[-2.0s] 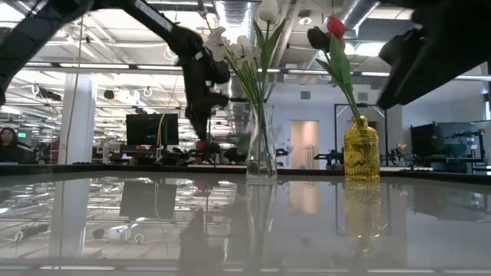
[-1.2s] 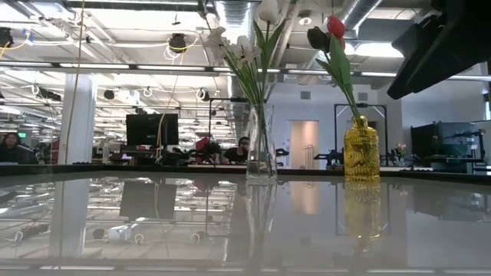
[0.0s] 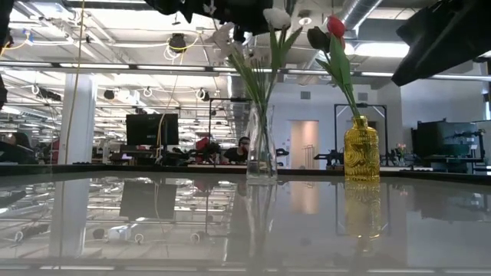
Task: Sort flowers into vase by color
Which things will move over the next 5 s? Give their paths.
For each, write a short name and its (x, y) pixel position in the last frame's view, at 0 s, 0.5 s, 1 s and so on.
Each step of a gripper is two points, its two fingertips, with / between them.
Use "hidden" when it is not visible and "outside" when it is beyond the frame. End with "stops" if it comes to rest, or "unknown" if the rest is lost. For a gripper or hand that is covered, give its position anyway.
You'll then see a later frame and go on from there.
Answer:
white flower with leafy stem: hidden hidden (262, 42) (261, 48) (258, 48) (255, 46) (262, 66) (267, 67) (268, 65) stops
robot's left gripper: (290, 23)/(290, 23) (286, 10)/(286, 10) (284, 22)/(284, 22) (281, 33)/(281, 33) outside (255, 44)/(255, 44) (267, 61)/(267, 61) (274, 60)/(274, 60) (277, 56)/(277, 56) (272, 59)/(272, 59) (274, 64)/(270, 61)
robot's right gripper: (416, 72)/(394, 81) (422, 115)/(400, 118) (423, 117)/(402, 123) (418, 119)/(397, 123) (413, 120)/(393, 124) (412, 117)/(393, 123) (409, 110)/(391, 117) (413, 111)/(393, 118) (413, 109)/(393, 117) (413, 109)/(393, 117) (411, 104)/(391, 114)

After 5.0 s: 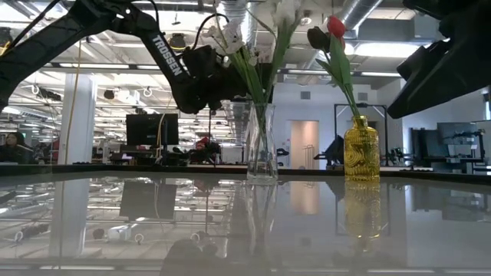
white flower with leafy stem: (270, 65) (269, 67) (267, 66) (265, 66) (265, 71) (265, 75) (264, 77) (263, 78) (265, 81) stops
robot's left gripper: (274, 64)/(270, 61) (274, 68)/(268, 64) (271, 65)/(270, 65) (271, 59)/(271, 59) (272, 65)/(269, 63) (273, 68)/(267, 63) (273, 79)/(267, 74) (269, 69)/(263, 64) (282, 79)/(278, 75) (279, 88)/(268, 76) (269, 100)/(260, 88)
robot's right gripper: (411, 104)/(391, 114) (411, 103)/(390, 113) (405, 107)/(386, 115) (403, 107)/(385, 116) (404, 106)/(385, 114) (404, 103)/(385, 113) (405, 103)/(385, 113) (407, 110)/(385, 120) (405, 111)/(383, 121) (406, 114)/(383, 124) (413, 120)/(389, 129)

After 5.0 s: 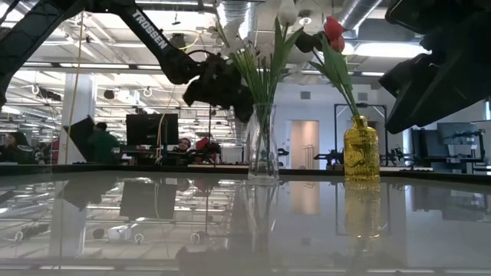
robot's left gripper: (269, 100)/(260, 88) (228, 121)/(225, 116) (149, 113)/(154, 113) (191, 81)/(188, 65) (171, 84)/(165, 69) (147, 82)/(141, 68) (137, 97)/(130, 84) (136, 86)/(128, 72) (136, 87)/(128, 71) (131, 106)/(122, 94) (130, 107)/(122, 95)
robot's right gripper: (413, 120)/(389, 129) (399, 121)/(377, 128) (392, 38)/(376, 52) (366, 44)/(361, 51) (348, 73)/(348, 73) (367, 79)/(367, 80) (380, 91)/(380, 92) (381, 85)/(381, 85) (380, 85)/(380, 86) stops

